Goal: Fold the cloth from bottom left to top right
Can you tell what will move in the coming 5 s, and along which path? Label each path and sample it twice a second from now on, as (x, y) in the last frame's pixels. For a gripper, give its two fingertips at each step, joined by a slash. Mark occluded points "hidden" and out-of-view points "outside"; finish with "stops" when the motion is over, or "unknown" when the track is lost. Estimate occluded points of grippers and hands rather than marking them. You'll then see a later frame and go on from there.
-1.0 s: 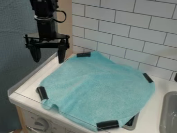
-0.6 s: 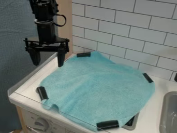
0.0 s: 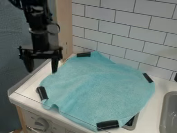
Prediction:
light blue cloth: (97, 91) (97, 91) (97, 91) (97, 91) (97, 91) (98, 90) (99, 90) (103, 90) (109, 90) (110, 91) (111, 92)
black robot gripper: (30, 72)/(54, 73) (28, 83)/(50, 84) (26, 90)/(48, 91) (29, 91)/(48, 92) (37, 91)/(46, 92) (41, 84)/(47, 85) (44, 77)/(48, 78) (62, 71)/(66, 71) (90, 64)/(94, 64) (102, 76)/(106, 76) (105, 82)/(113, 83)

